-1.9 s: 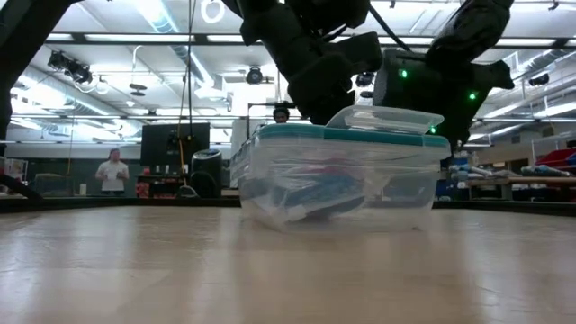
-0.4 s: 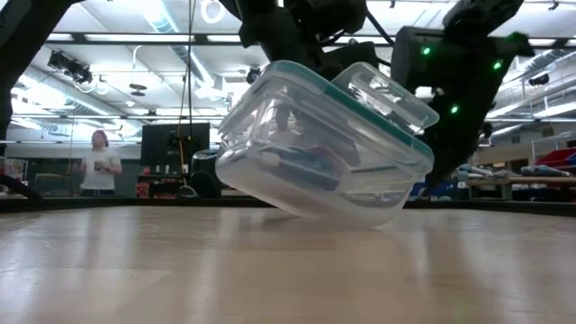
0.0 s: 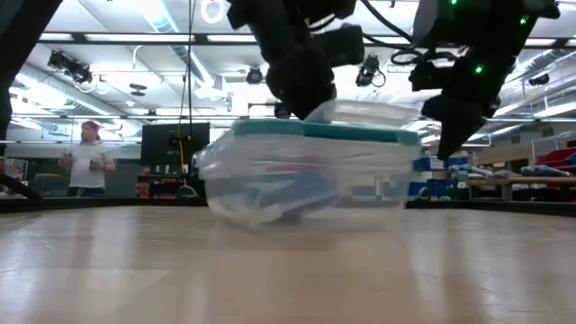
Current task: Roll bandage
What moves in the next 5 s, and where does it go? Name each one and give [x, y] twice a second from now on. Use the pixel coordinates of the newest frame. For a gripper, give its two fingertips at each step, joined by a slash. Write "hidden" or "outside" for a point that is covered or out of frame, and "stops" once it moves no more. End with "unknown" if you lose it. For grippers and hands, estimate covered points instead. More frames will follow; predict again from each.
clear plastic container with teal-rimmed lid: [309, 173] [314, 174] [314, 174] [314, 174] [314, 174] [316, 174] [318, 175] [321, 175] [326, 174] [331, 173] [319, 172]
bagged red and blue bandage rolls: [288, 191] [295, 191] [295, 191] [295, 191] [295, 191] [299, 191] [303, 192] [306, 192] [310, 192] [310, 192] [293, 193]
robot's left gripper: [340, 153]/[340, 153] [275, 129]/[275, 129] [313, 23]/[313, 23] outside [366, 30]/[366, 30] [302, 146]/[302, 146] [301, 164]/[301, 164] [304, 169]/[304, 169] [313, 169]/[313, 169] [314, 174]/[314, 174] [307, 183]/[307, 183]
robot's right gripper: [441, 158]/[441, 158] [431, 161]/[431, 161] [401, 173]/[401, 173] [396, 178]/[396, 178] [397, 177]/[397, 177] [383, 162]/[383, 162] [366, 108]/[366, 109] [352, 162]/[352, 162] [355, 153]/[355, 153] [367, 157]/[367, 157] [369, 174]/[369, 174]

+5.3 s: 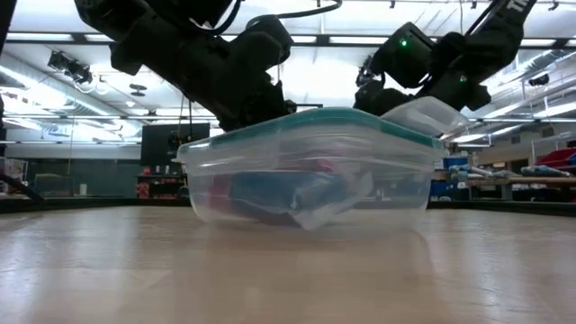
clear plastic container with teal-rimmed lid: [312, 171] [281, 171] [262, 176] [264, 176] [265, 176] [269, 177] [286, 180] [292, 181] [295, 179] stops
bagged red and blue bandage rolls: [284, 193] [275, 193] [284, 193] [287, 193] [289, 193] [290, 192] [295, 188] [297, 187] [305, 191] stops
robot's left gripper: [308, 185]/[308, 185] [307, 184]/[307, 184] [307, 184]/[307, 184] [310, 182]/[310, 182] [311, 182]/[311, 182] [312, 182]/[312, 182] [313, 181]/[313, 181] [318, 177]/[318, 177] [315, 147]/[315, 147] [293, 142]/[293, 142] [277, 166]/[277, 166]
robot's right gripper: [353, 191]/[353, 191] [354, 184]/[354, 184] [354, 174]/[354, 174] [349, 153]/[349, 153] [348, 162]/[348, 162] [358, 175]/[358, 175] [311, 168]/[311, 168] [320, 168]/[320, 168] [333, 146]/[333, 146] [337, 135]/[337, 135] [314, 123]/[314, 123]

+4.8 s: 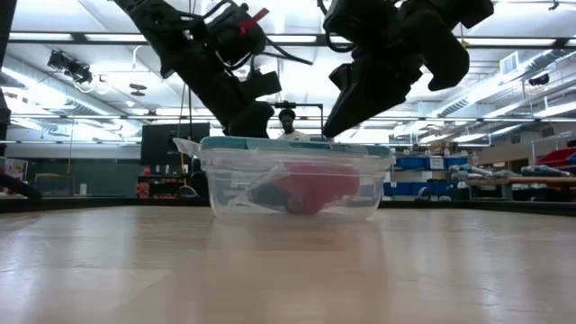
clear plastic container with teal-rimmed lid: [295, 179] [297, 178] [309, 179] [314, 179] [315, 179] [321, 180] [335, 180] [347, 180] [343, 178] [342, 178] [337, 179]
bagged red and blue bandage rolls: [305, 189] [307, 188] [319, 190] [323, 191] [324, 191] [328, 191] [342, 192] [354, 191] [350, 191] [349, 191] [345, 191]
robot's left gripper: [277, 164]/[277, 164] [278, 167]/[278, 167] [292, 155]/[292, 155] [265, 139]/[265, 139] [180, 156]/[180, 156] [206, 177]/[206, 177] [239, 180]/[239, 180] [247, 177]/[247, 177] [256, 116]/[256, 116] [282, 162]/[282, 162] [283, 167]/[283, 167]
robot's right gripper: [327, 132]/[327, 132] [311, 139]/[311, 139] [335, 170]/[335, 170] [344, 177]/[344, 177] [343, 176]/[343, 176] [343, 177]/[343, 177] [347, 179]/[347, 179] [346, 177]/[346, 177] [343, 176]/[343, 176] [341, 175]/[341, 175] [387, 135]/[387, 135]

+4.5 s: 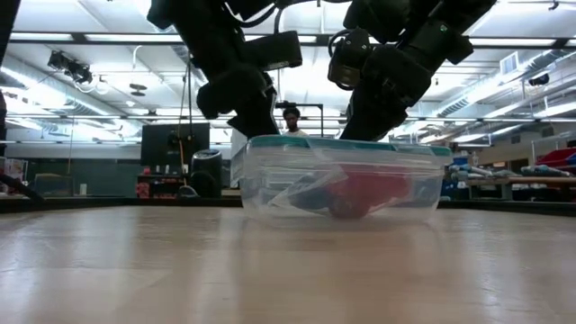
clear plastic container with teal-rimmed lid: [342, 178] [337, 179] [332, 179] [328, 179] [339, 180] [344, 180] [337, 180] [326, 180] [310, 180] [295, 181] [295, 181]
bagged red and blue bandage rolls: [349, 191] [345, 191] [340, 191] [336, 191] [348, 192] [352, 192] [345, 193] [334, 193] [322, 193] [309, 193] [309, 193]
robot's left gripper: [282, 162]/[282, 162] [283, 167]/[283, 167] [279, 170]/[279, 170] [276, 172]/[276, 172] [281, 169]/[281, 169] [287, 167]/[287, 167] [284, 168]/[284, 168] [284, 169]/[284, 169] [292, 155]/[292, 155] [287, 139]/[287, 139] [271, 158]/[271, 158]
robot's right gripper: [341, 175]/[341, 175] [387, 135]/[387, 135] [404, 174]/[404, 174] [398, 181]/[398, 181] [408, 144]/[408, 144] [391, 134]/[391, 134] [351, 183]/[351, 183] [333, 177]/[333, 177] [339, 180]/[339, 180] [348, 185]/[348, 185] [349, 185]/[349, 185]

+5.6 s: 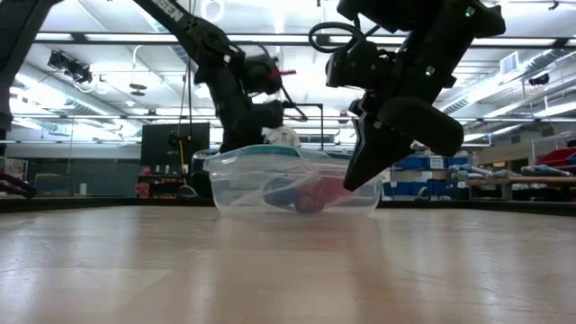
clear plastic container with teal-rimmed lid: [295, 181] [303, 181] [311, 181] [318, 181] [321, 180] [327, 178] [337, 174] [350, 173] [360, 182] stops
bagged red and blue bandage rolls: [309, 193] [315, 194] [322, 194] [327, 194] [329, 194] [331, 192] [334, 190] [341, 190] [344, 195] stops
robot's left gripper: [260, 179]/[260, 179] [275, 188]/[275, 188] [284, 194]/[284, 194] [291, 201]/[291, 201] [294, 197]/[294, 197] [277, 197]/[277, 197] [266, 201]/[266, 201] [279, 186]/[279, 186] [278, 185]/[278, 185] [254, 185]/[254, 185] [265, 101]/[265, 101]
robot's right gripper: [346, 185]/[346, 185] [345, 186]/[345, 186] [342, 191]/[342, 191] [333, 190]/[333, 190] [330, 189]/[330, 189] [391, 204]/[391, 204] [399, 192]/[399, 192] [412, 177]/[412, 177] [422, 188]/[422, 188] [434, 185]/[434, 185] [433, 141]/[433, 141]

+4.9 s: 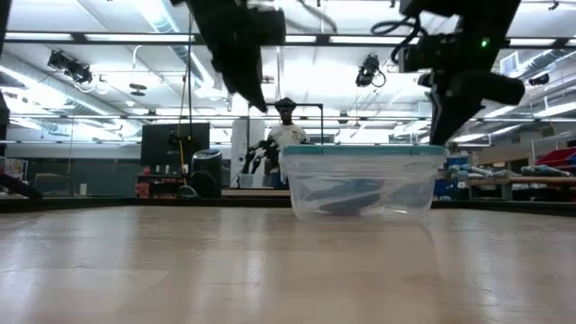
robot's left gripper: [264, 119]/[264, 119] [270, 36]/[270, 36] outside outside outside [110, 8]/[110, 8] [89, 11]/[89, 11] [109, 20]/[109, 20] stops
robot's right gripper: [432, 149]/[432, 149] [436, 86]/[436, 86] outside outside outside [541, 29]/[541, 29] [537, 64]/[537, 64] [501, 72]/[501, 72] [501, 68]/[500, 69] stops

